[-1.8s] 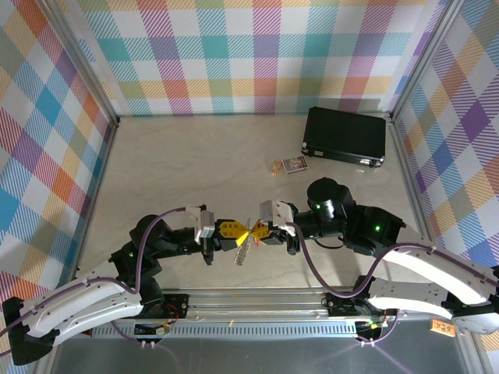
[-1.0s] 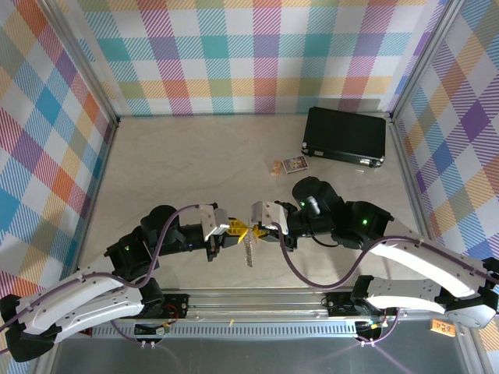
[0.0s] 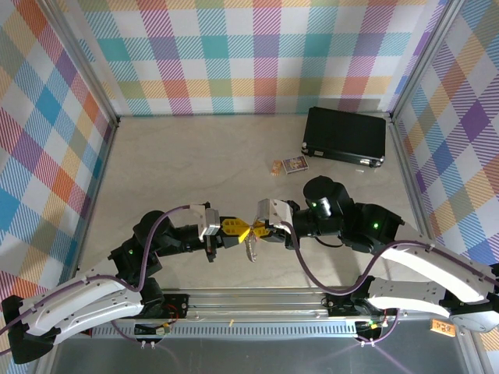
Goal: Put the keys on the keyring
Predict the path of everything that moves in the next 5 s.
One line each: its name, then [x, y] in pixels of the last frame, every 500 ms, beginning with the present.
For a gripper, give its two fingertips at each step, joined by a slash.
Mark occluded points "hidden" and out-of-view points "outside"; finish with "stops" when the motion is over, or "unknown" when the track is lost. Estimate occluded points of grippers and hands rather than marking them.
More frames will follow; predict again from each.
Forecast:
metal multi-ring key holder: [250, 245] [247, 245] [248, 244] [249, 247] [251, 249] [253, 251] [252, 251] [251, 251] [249, 251] [250, 253] [252, 255]
robot's left gripper: [249, 227]/[249, 228] [248, 227]/[249, 231] [247, 226]/[249, 231] [245, 230]/[245, 230] [246, 228]/[246, 229] [248, 233]/[248, 234] [249, 236]/[249, 237] stops
robot's right gripper: [254, 231]/[254, 227] [254, 231]/[254, 230] [254, 232]/[254, 231] [252, 232]/[252, 229] [255, 233]/[255, 226] [260, 239]/[261, 227] [257, 240]/[257, 231] [256, 238]/[256, 238] [255, 240]/[255, 239] [257, 242]/[257, 238] [258, 244]/[257, 236]

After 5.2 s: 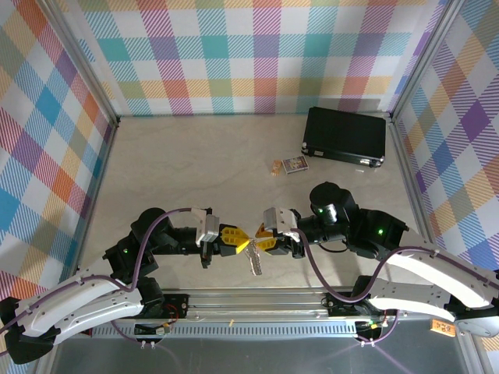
metal multi-ring key holder: [253, 256] [250, 258] [247, 260] [244, 262] [248, 260] [249, 260] [248, 259] [248, 258] [249, 255] stops
key with red tag: [262, 240] [259, 244] [257, 248] [254, 252] [257, 247] [256, 247] [255, 247] [254, 248] [253, 247] stops
robot's right gripper: [257, 245]/[257, 237] [256, 243]/[256, 243] [252, 247]/[252, 246] [255, 247]/[255, 246] [255, 249]/[254, 241] [256, 254]/[255, 242] [253, 255]/[252, 240] [251, 256]/[249, 241] [250, 247]/[250, 243] [253, 242]/[253, 242] [254, 240]/[254, 239]

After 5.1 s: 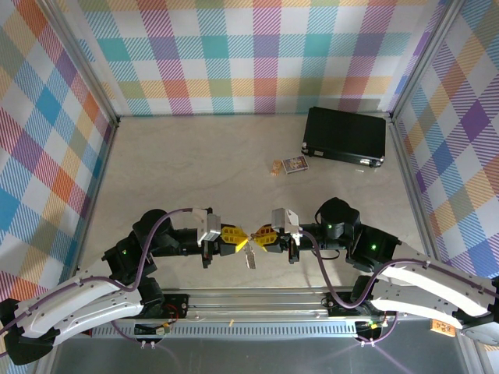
metal multi-ring key holder: [249, 252] [249, 249] [248, 236] [240, 218] [231, 200] [225, 187] [227, 191] [229, 195] [231, 200] [235, 210] [242, 219]
key with red tag: [253, 243] [253, 236] [253, 224] [245, 209] [236, 194] [232, 185] [240, 197] [249, 209] [257, 220] [261, 232] [266, 244]
robot's left gripper: [247, 238]/[247, 238] [248, 233]/[248, 234] [243, 220]/[250, 236] [225, 207]/[247, 229] [209, 208]/[234, 224] stops
robot's right gripper: [255, 239]/[255, 239] [256, 231]/[256, 231] [253, 218]/[253, 217] [248, 195]/[249, 195] [237, 177]/[237, 177] [224, 174]/[224, 174] [226, 183]/[226, 183] [239, 197]/[239, 197] [250, 214]/[250, 214] [254, 228]/[255, 228] [260, 241]/[261, 241]

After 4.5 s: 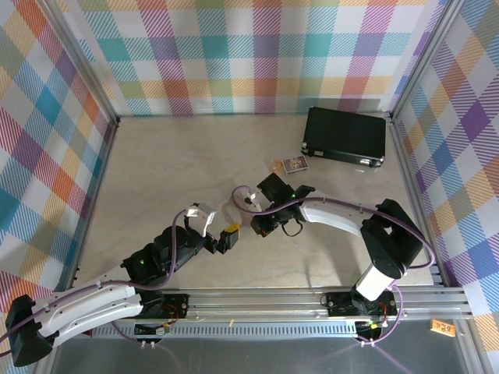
metal multi-ring key holder: [235, 210] [242, 219] [246, 225] stops
key with red tag: [261, 232] [266, 244] [268, 252] stops
robot's left gripper: [212, 207]/[237, 223] [212, 207]/[237, 223] [215, 206]/[240, 222] [215, 206]/[240, 222] [206, 201]/[234, 212] [178, 187]/[208, 188] [154, 185]/[184, 180] [146, 194]/[174, 188] [144, 191]/[172, 184] [149, 185]/[176, 179] [150, 185]/[176, 180]
robot's right gripper: [254, 228]/[255, 228] [261, 241]/[261, 241] [267, 253]/[269, 252] [268, 251]/[276, 247] [273, 232]/[296, 220] [301, 193]/[329, 187] [322, 183]/[352, 183] [331, 194]/[360, 194] [329, 185]/[357, 184] [335, 175]/[362, 177] [334, 177]/[361, 179]

